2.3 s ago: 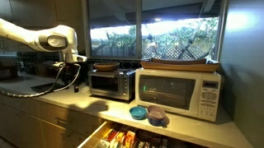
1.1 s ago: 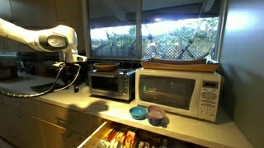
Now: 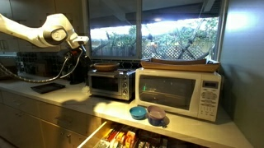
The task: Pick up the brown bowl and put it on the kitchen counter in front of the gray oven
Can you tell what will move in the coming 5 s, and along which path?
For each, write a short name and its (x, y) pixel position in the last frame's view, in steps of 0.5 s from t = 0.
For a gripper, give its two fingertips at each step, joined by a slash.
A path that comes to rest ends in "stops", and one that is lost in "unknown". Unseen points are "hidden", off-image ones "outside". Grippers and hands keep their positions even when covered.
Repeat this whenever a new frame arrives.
brown woven bowl: (106, 67) (106, 67) (106, 67) (106, 67) (106, 67) (106, 66) (106, 66) (101, 63) (91, 62) (83, 62) (78, 65)
gripper: (93, 68)/(87, 66) (95, 66)/(89, 63) (102, 58)/(99, 53) (104, 62)/(103, 57) (105, 65)/(103, 60) (108, 67)/(107, 63) (106, 70)/(106, 69) (104, 67)/(104, 67) (94, 61)/(94, 61) (79, 66)/(79, 65) (79, 66)/(79, 66)

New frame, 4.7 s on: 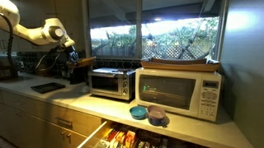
brown woven bowl: (81, 63) (75, 66) (65, 73) (54, 80) (47, 86) (48, 89) (60, 91) (66, 97) (69, 98) (76, 98) (85, 96)
gripper: (78, 66)/(79, 66) (75, 68)/(75, 68) (55, 78)/(55, 78) (53, 81)/(53, 80) (45, 94)/(45, 93) (45, 96)/(45, 96) (53, 95)/(54, 95) (51, 103)/(51, 103) (54, 104)/(55, 103) (58, 104)/(59, 103) (68, 102)/(69, 102)

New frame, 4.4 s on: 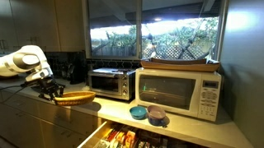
brown woven bowl: (75, 99) (83, 97) (91, 95) (98, 94) (96, 102) (97, 107) (103, 102) (105, 100) (106, 105) (106, 107) (106, 107)
gripper: (58, 104)/(59, 104) (65, 103)/(65, 102) (79, 101)/(79, 100) (83, 101)/(84, 101) (78, 108)/(79, 107) (80, 111)/(81, 110) (88, 106)/(88, 106) (90, 105)/(90, 105) (89, 109)/(92, 107) (85, 110)/(95, 106) (74, 100)/(86, 94)

